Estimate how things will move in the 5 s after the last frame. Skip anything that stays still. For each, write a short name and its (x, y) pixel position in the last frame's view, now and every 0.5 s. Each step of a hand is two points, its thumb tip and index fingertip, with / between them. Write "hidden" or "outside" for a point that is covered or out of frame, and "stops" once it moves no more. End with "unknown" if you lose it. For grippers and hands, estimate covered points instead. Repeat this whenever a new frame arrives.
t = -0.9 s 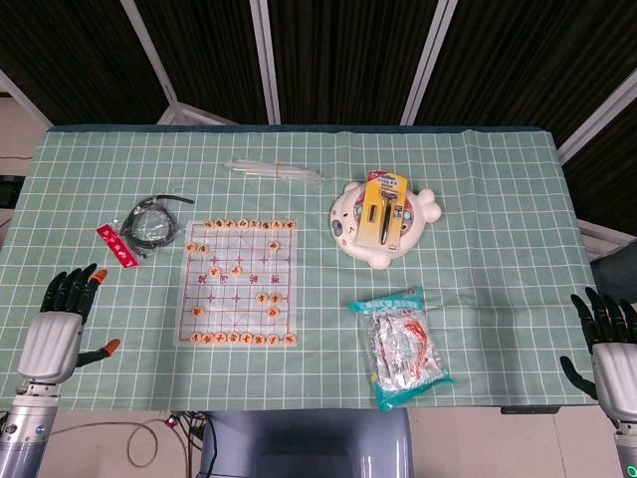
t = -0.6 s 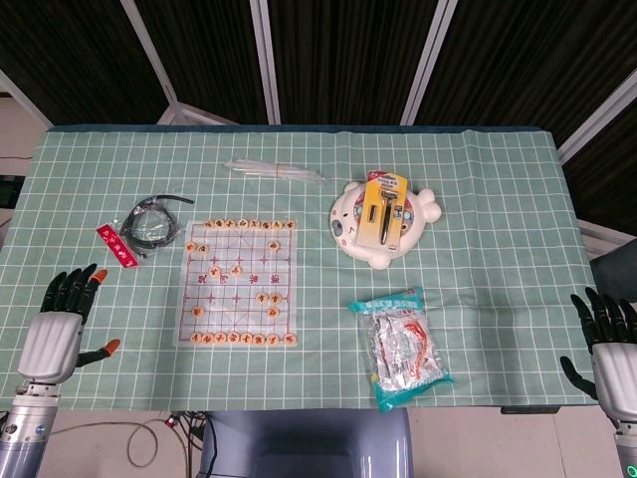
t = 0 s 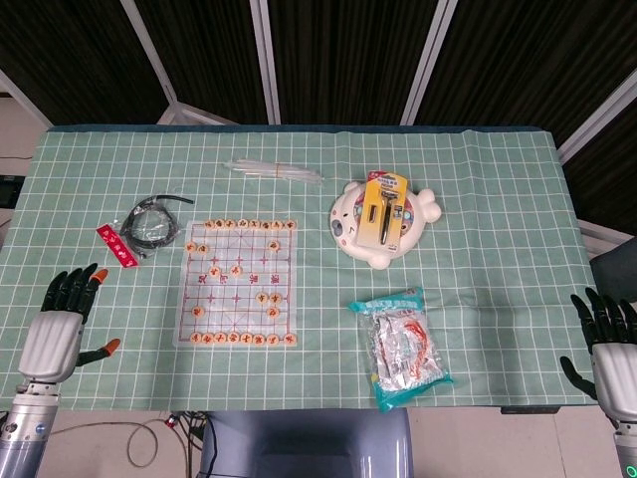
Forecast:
left robot hand: (118, 341)/(105, 271) (118, 340)/(107, 270) (124, 310)/(113, 243) (145, 277)/(145, 235) (161, 258)/(164, 229) (178, 249)/(182, 227) (189, 248)/(192, 230) (190, 251)/(193, 233) stops
right robot hand: (562, 357)/(573, 296) (564, 357)/(575, 296) (565, 357)/(578, 295) (566, 357)/(580, 295) (568, 357)/(582, 294) stops

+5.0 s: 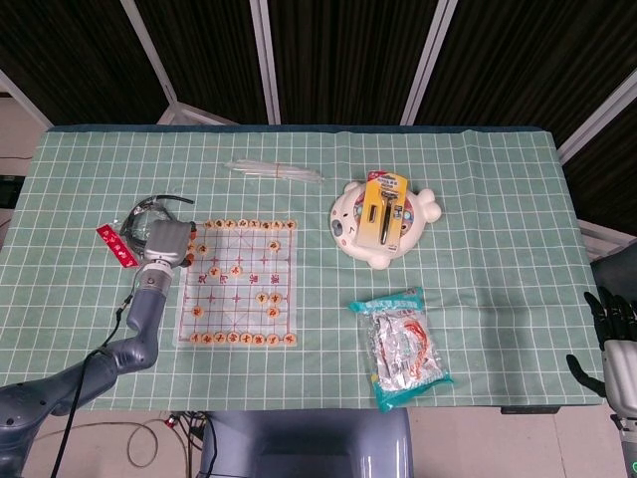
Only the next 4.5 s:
left robot hand: (191, 254)/(193, 238) (190, 253)/(192, 240) (190, 244)/(192, 231) (197, 247)/(200, 234) (201, 250)/(204, 237) (201, 252)/(204, 239) (202, 253)/(206, 237) (203, 255)/(209, 224) (206, 254)/(208, 199) (152, 287)/(144, 219)

